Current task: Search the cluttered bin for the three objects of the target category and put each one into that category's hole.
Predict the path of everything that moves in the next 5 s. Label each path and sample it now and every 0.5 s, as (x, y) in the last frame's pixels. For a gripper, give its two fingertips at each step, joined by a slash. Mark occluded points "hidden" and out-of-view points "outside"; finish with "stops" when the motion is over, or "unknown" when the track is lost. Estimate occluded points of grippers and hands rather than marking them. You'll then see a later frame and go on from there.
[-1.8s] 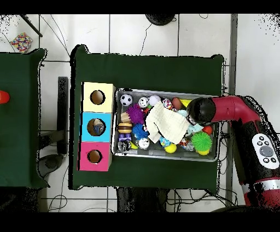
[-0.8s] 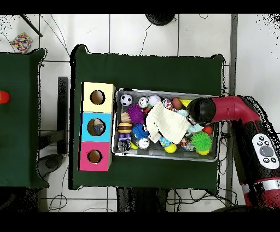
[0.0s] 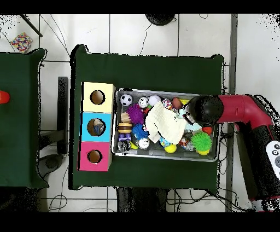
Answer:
light blue cloth: (189, 120) (185, 119) (176, 118) (168, 116) (161, 114) (156, 113) (146, 115) stops
gripper: (193, 113)/(193, 113) (185, 116)/(185, 116) (178, 118)/(178, 118) (168, 117)/(168, 117) (160, 114)/(160, 114) (156, 115)/(156, 115) (151, 117)/(159, 112) (157, 118)/(165, 113) (174, 119)/(181, 113) (189, 121)/(196, 114) (194, 119)/(200, 113)

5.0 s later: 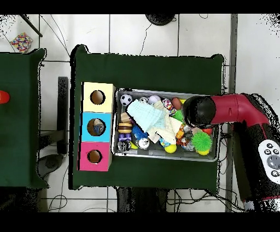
gripper: (194, 120)/(201, 113) (191, 121)/(197, 114) (189, 123)/(194, 116) (189, 124)/(193, 116) (189, 124)/(192, 117) (191, 127)/(195, 120) (190, 129)/(194, 122) (187, 132)/(190, 125) (186, 133)/(189, 126) (191, 131)/(194, 124) (196, 137)/(199, 129)

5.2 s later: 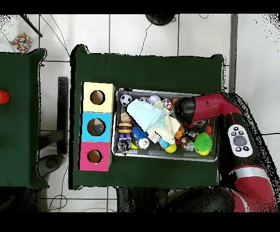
green spiky ball: (203, 142) (203, 143) (203, 144) (198, 146) (192, 149) stops
gripper: (197, 139)/(200, 132) (196, 141)/(200, 135) (192, 145)/(196, 138) (187, 139)/(191, 132) (188, 137)/(191, 130) (188, 137)/(189, 130) (188, 142)/(189, 134) (196, 141)/(197, 133) (204, 142)/(206, 134) (205, 145)/(207, 138) (202, 148)/(204, 140)

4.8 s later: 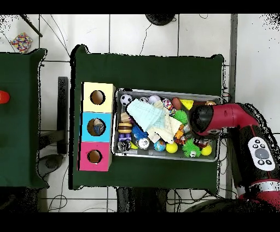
gripper: (203, 147)/(205, 140) (199, 149)/(201, 141) (196, 146)/(198, 139) (191, 144)/(193, 136) (191, 139)/(191, 139) (190, 138)/(190, 138) (189, 142)/(191, 135) (186, 141)/(188, 133) (190, 144)/(192, 137) (192, 147)/(193, 140) (188, 148)/(190, 141)

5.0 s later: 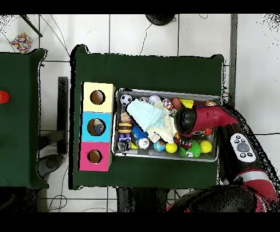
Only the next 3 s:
green spiky ball: (190, 149) (191, 149) (191, 149) (192, 148) (196, 143) (197, 139) (195, 137)
gripper: (188, 148)/(190, 141) (189, 144)/(189, 144) (189, 145)/(189, 145) (191, 142)/(191, 142) (195, 137)/(195, 137) (197, 135)/(197, 135) (192, 132)/(192, 132)

